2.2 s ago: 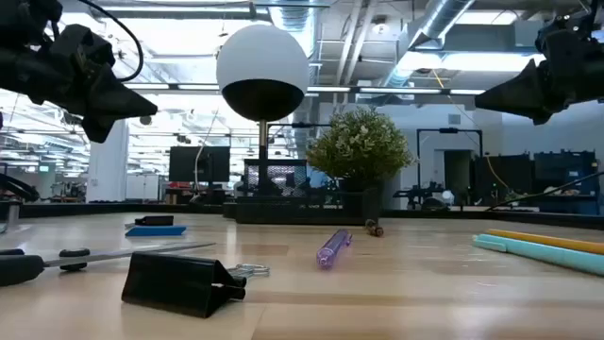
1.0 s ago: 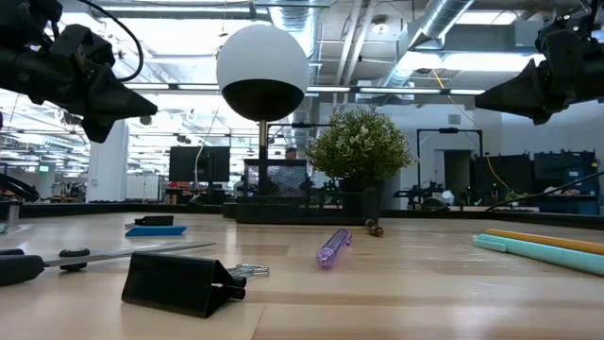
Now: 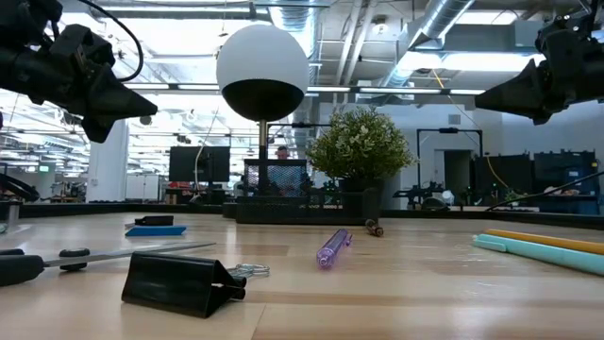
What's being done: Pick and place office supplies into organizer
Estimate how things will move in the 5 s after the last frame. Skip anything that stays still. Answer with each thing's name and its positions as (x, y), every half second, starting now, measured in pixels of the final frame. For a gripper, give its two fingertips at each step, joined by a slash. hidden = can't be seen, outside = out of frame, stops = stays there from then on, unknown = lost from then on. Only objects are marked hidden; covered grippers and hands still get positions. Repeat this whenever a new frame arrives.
robot's left gripper: (156, 113)/(156, 113) (156, 113)/(156, 113) (163, 90)/(163, 90) (165, 85)/(165, 85) (166, 68)/(165, 55) (179, 39)/(178, 24) (195, 55)/(196, 41) (202, 74)/(205, 61) (205, 94)/(209, 82) stops
robot's right gripper: (473, 101)/(474, 104) (473, 101)/(474, 104) (473, 102)/(474, 104) (471, 76)/(472, 83) outside outside (460, 83)/(460, 96) outside outside outside outside

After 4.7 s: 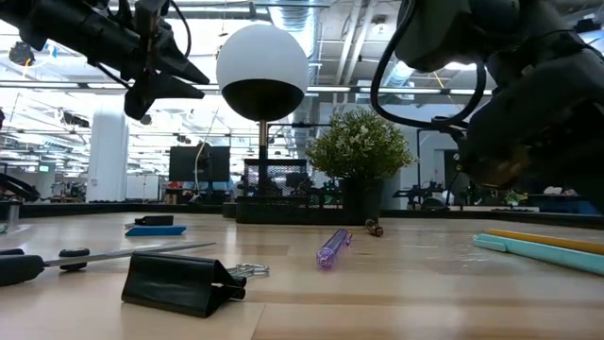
yellow pencil: (551, 242) (551, 242) (551, 242) (551, 242) (547, 241) (530, 239) hidden hidden hidden hidden (30, 227)
robot's left gripper: (206, 94)/(209, 82) (206, 94)/(209, 83) (203, 99)/(207, 88) (203, 99)/(207, 90) (204, 98)/(207, 91) (204, 98)/(207, 90) (210, 79)/(211, 69) (219, 43)/(220, 30) (245, 41)/(245, 14) (250, 48)/(249, 23) outside
robot's right gripper: outside outside outside outside outside (597, 256)/(598, 256) (449, 147)/(449, 147) (331, 82)/(331, 82) (260, 65)/(260, 65) (279, 42)/(279, 43) outside

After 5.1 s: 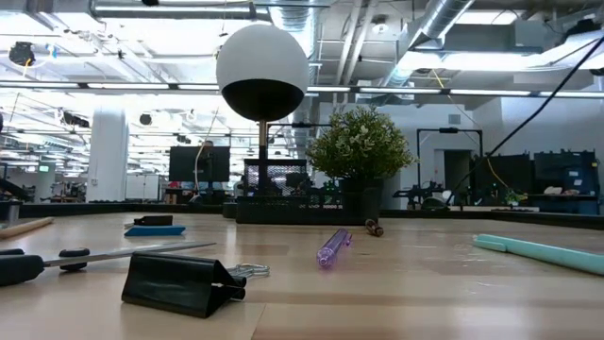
brown pen: (374, 228) (374, 228) (374, 228) (374, 228) (374, 228) (378, 228) (379, 228) (383, 228) (369, 181) (310, 104) (271, 108)
robot's left gripper: outside outside (208, 8)/outside (212, 10)/outside (212, 10)/outside (212, 10)/outside (212, 10)/outside (211, 16)/(213, 1) (210, 18)/(213, 3) (212, 10)/outside outside
robot's right gripper: outside (375, 12)/(385, 25) (354, 173)/(373, 179) (360, 193)/(376, 194) (377, 207)/(396, 206) (369, 222)/(388, 223) (344, 211)/(363, 215) (360, 235)/(372, 235) (336, 202)/(338, 202) (305, 49)/(305, 49) (260, 77)/(260, 77)

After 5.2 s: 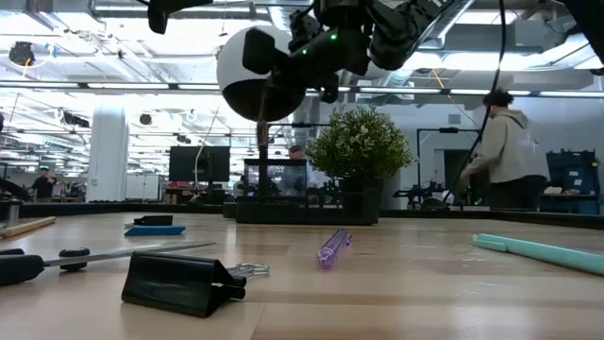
yellow pencil: (26, 227) (26, 227) (26, 227) (26, 227) (26, 227) (26, 227) (26, 227) (26, 227) (26, 227) (26, 227) (52, 227)
brown pen: (262, 123) (274, 136) (289, 174) (283, 170) (278, 179) (267, 182) stops
robot's left gripper: outside (213, 3)/outside (206, 29)/(210, 11) (205, 32)/(209, 13) (193, 54)/(199, 36) (118, 106)/(131, 88) (56, 146)/(80, 143) (21, 139)/(43, 142) (60, 182)/(85, 180) (23, 216)/(49, 219) (88, 218)/(105, 220)
robot's right gripper: (267, 85)/(268, 85) (271, 106)/(271, 106) (286, 137)/(286, 137) (280, 142)/(287, 143) (280, 121)/(297, 125) (296, 36)/(307, 46) (306, 50)/(314, 57) (310, 55)/(317, 61) stops

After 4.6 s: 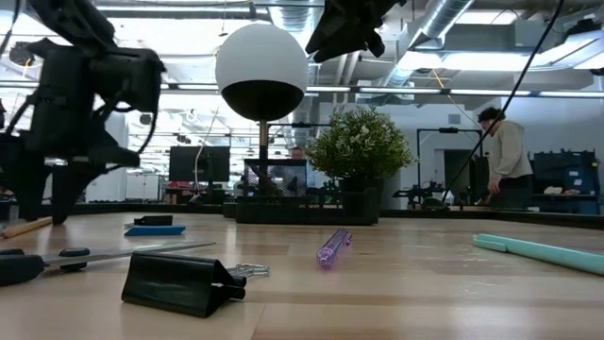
yellow pencil: (26, 227) (58, 227) (67, 227) stops
teal pen: (544, 253) (544, 253) (544, 253) (544, 253) (544, 253) (544, 253) (544, 253) (542, 257) (542, 257) (519, 250) (407, 194)
robot's left gripper: (29, 224)/(55, 227) (134, 218)/(149, 216) (212, 182)/(223, 173) (165, 115)/(177, 99) (232, 96)/(243, 78) (264, 107)/(275, 91) (257, 115)/(266, 99) (257, 114)/(266, 98) (257, 114)/(267, 98) (257, 114)/(267, 98) (259, 93)/(268, 76)
robot's right gripper: (308, 52)/(314, 59) (311, 56)/(317, 63) (311, 54)/(317, 61) (323, 56)/(330, 65) (379, 93)/(384, 103) (486, 153)/(498, 158) (480, 231)/(495, 233) (461, 239)/(476, 241) (466, 241)/(473, 242) (421, 237)/(423, 237) (378, 217)/(378, 217)

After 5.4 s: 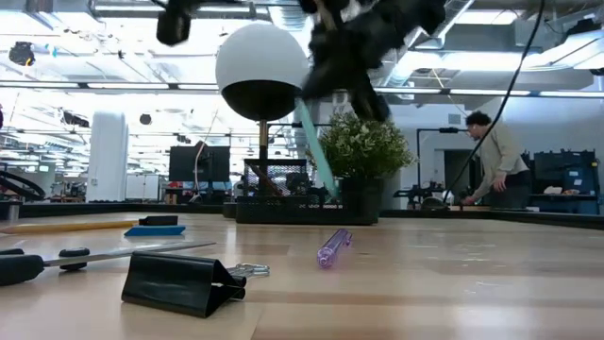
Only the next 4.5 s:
teal pen: (317, 149) (296, 111) (290, 135) (285, 158) (284, 170) (282, 181) stops
robot's left gripper: outside outside outside outside (206, 7)/outside (151, 130)/(163, 123) (166, 202)/(177, 201) (173, 217)/(183, 217) (168, 224)/(178, 224) (174, 223)/(184, 223)
robot's right gripper: (296, 99)/(296, 99) (301, 54)/(301, 54) (291, 97)/(291, 97) (283, 109)/(286, 110) (280, 65)/(287, 75) (294, 1)/(300, 14) outside/(294, 12) (292, 8)/(297, 21) (293, 13)/(299, 26) (293, 13)/(299, 27)

